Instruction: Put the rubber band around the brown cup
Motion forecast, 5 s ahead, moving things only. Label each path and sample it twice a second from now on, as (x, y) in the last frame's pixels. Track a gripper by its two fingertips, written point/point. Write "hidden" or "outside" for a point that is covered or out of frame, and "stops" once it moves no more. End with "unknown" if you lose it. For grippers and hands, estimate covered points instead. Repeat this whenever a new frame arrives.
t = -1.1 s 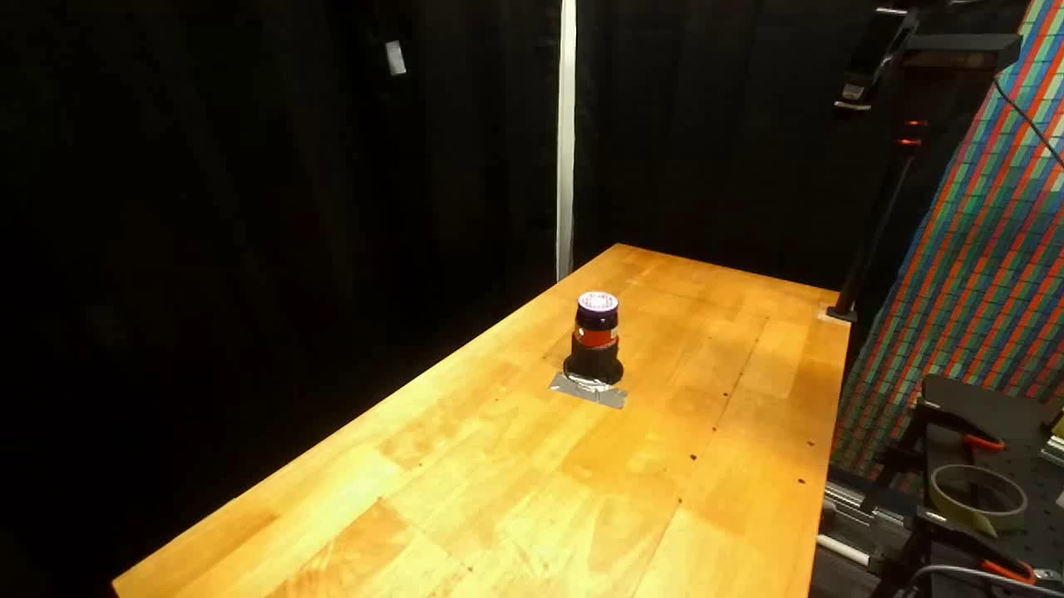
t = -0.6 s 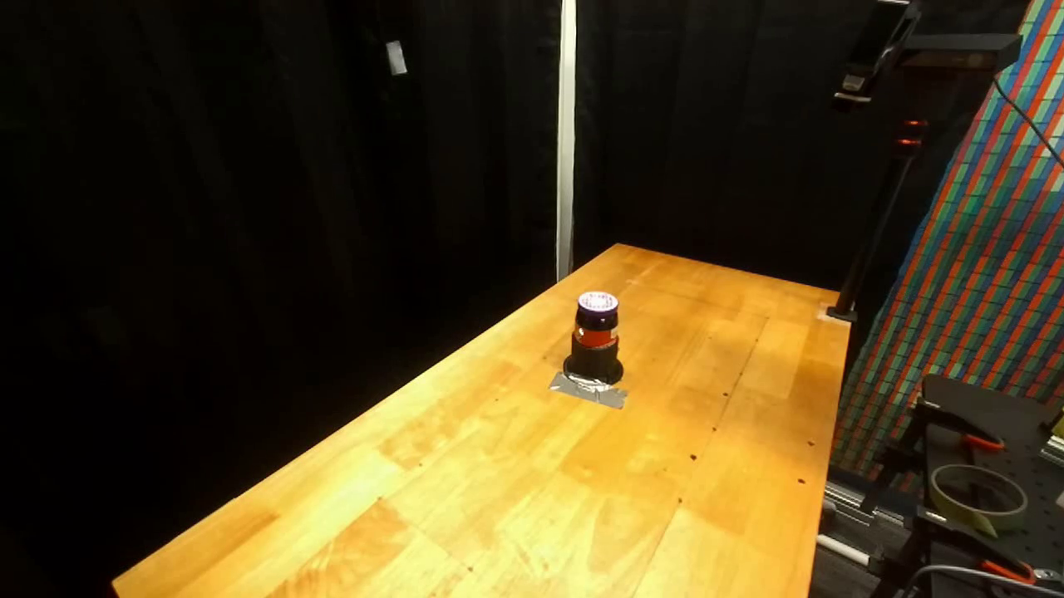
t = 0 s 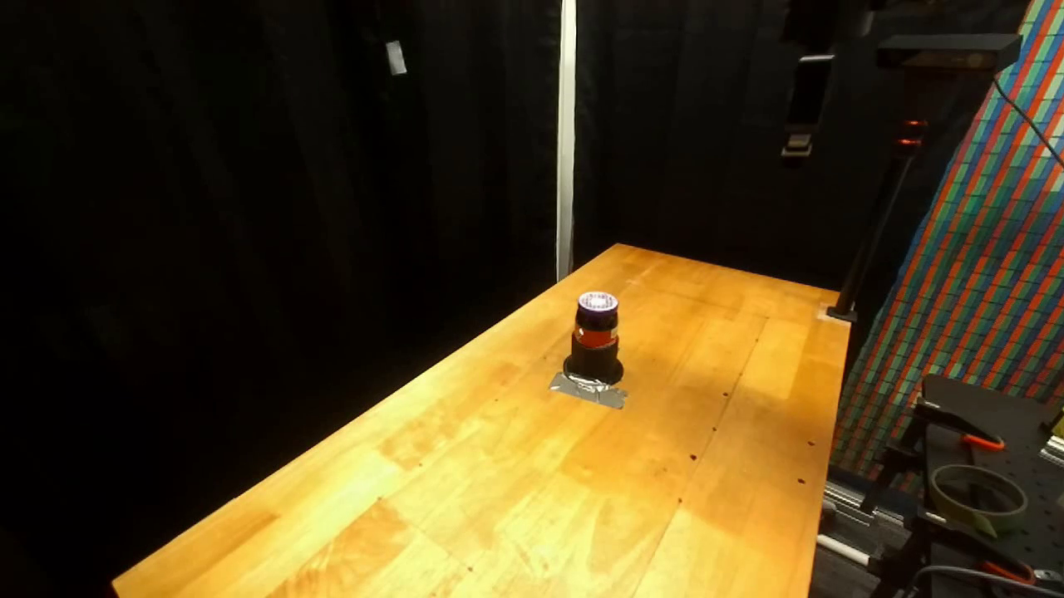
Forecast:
rubber band: (796, 148) (676, 217) (605, 271) (581, 290) (585, 299) (590, 305) (588, 305) (593, 311) (607, 316) (605, 322) (598, 319)
gripper: (793, 149)/(789, 167) (682, 211)/(667, 237) (612, 265)/(590, 291) (594, 279)/(570, 304) (599, 290)/(575, 315) (605, 296)/(580, 320) (598, 295)/(573, 318) (607, 303)/(582, 326) (631, 305)/(605, 328) (642, 321)/(625, 334) (626, 315)/(625, 316)

